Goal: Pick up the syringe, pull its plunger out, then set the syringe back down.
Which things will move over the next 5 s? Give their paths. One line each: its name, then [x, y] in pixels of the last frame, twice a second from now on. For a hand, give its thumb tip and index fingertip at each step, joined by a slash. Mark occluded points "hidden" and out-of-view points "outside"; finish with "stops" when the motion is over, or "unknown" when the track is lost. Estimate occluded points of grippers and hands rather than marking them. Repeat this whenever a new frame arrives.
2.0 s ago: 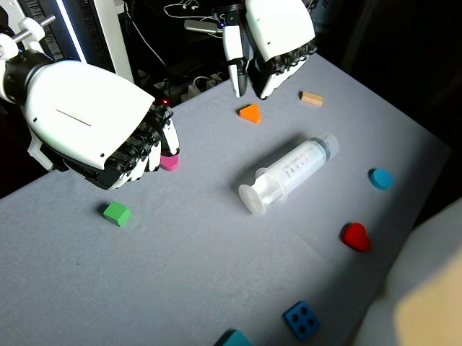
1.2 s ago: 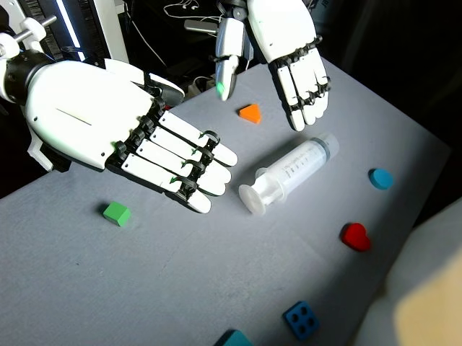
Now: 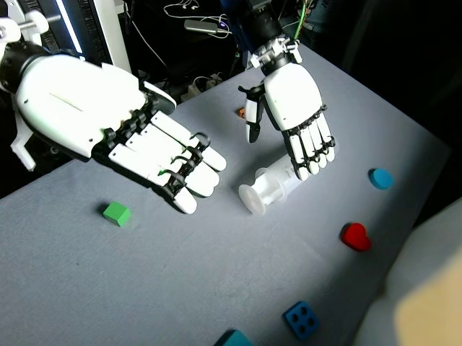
large clear plastic syringe: [289, 173] [289, 173] [288, 172] [286, 170] [285, 175] [285, 175] [284, 172] [289, 166] [302, 158] [315, 151] [319, 149]
left robot hand: [174, 107]/[225, 165] [206, 102]/[254, 140] [189, 112]/[238, 168] [187, 128]/[234, 188] [187, 127]/[236, 187] [185, 132]/[235, 189] [183, 135]/[232, 192] [188, 138]/[239, 193] [206, 141]/[261, 189] [224, 144]/[283, 186] [251, 131]/[317, 180]
right robot hand: [251, 142]/[303, 180] [254, 154]/[303, 192] [250, 166]/[299, 203] [248, 173]/[293, 211] [248, 180]/[291, 218] [250, 181]/[289, 213] [250, 179]/[287, 205] [254, 174]/[289, 201] [261, 165]/[298, 197] [269, 156]/[306, 193] [275, 154]/[314, 192]

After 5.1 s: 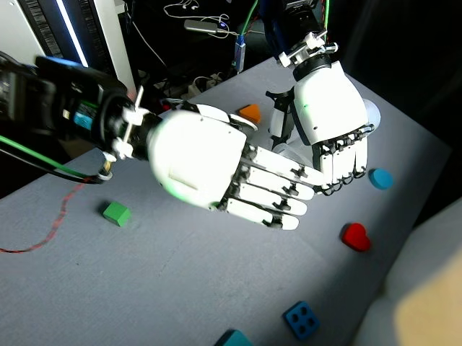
large clear plastic syringe: [320, 149] [321, 150] [323, 150] [323, 150] [323, 150] [320, 152] [315, 154] [306, 160] [296, 167] [288, 172] [284, 175]
left robot hand: [257, 128]/[324, 179] [273, 146]/[336, 204] [282, 144]/[349, 197] [280, 150]/[343, 201] [278, 155]/[337, 199] [273, 157]/[323, 191] [266, 159]/[303, 182] [252, 167]/[286, 188] [236, 176]/[271, 197] [225, 185]/[259, 206] [217, 191]/[251, 213]

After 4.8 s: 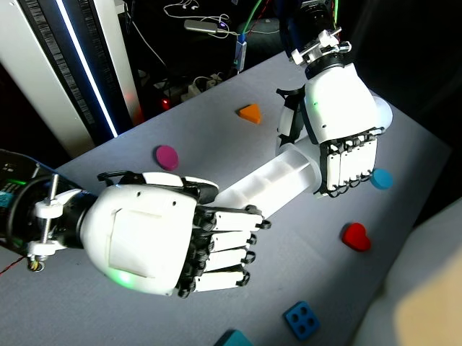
large clear plastic syringe: [284, 175] [284, 175] [284, 176] [291, 174] [301, 171] [291, 175] [278, 183] [271, 190] [263, 197] [260, 200] [258, 202]
left robot hand: [218, 190]/[253, 211] [215, 193]/[249, 214] [213, 196]/[246, 218] [213, 182]/[262, 217] [213, 164]/[282, 216] [199, 140]/[272, 208] [191, 126]/[260, 198] [195, 123]/[259, 190] [199, 119]/[258, 182] [199, 123]/[259, 187] [200, 125]/[259, 190]
right robot hand: [283, 153]/[319, 194] [285, 152]/[322, 193] [288, 152]/[326, 192] [290, 151]/[328, 190] [293, 150]/[331, 187] [280, 156]/[313, 192] [267, 164]/[298, 200] [262, 169]/[292, 206] [256, 175]/[287, 212] [253, 177]/[283, 213] [253, 179]/[283, 219]

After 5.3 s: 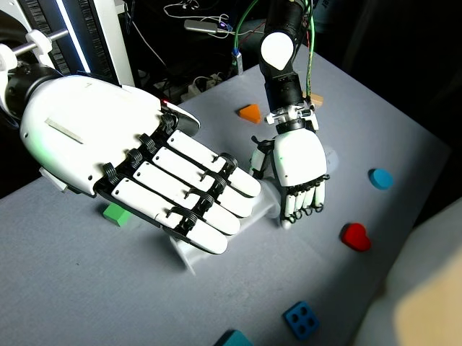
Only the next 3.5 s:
large clear plastic syringe: [257, 204] [254, 214] [250, 211] stops
left robot hand: [199, 125]/[260, 190] [198, 130]/[259, 190] [198, 129]/[260, 191] [198, 130]/[260, 192] [195, 137]/[238, 191] [187, 142]/[200, 177] [180, 130]/[190, 149] [180, 130]/[189, 149]
right robot hand: [255, 180]/[285, 227] [242, 180]/[297, 241] [238, 180]/[303, 237] [255, 173]/[332, 222] [276, 160]/[338, 193] [292, 147]/[320, 161] [292, 133]/[318, 137] [282, 125]/[310, 130]

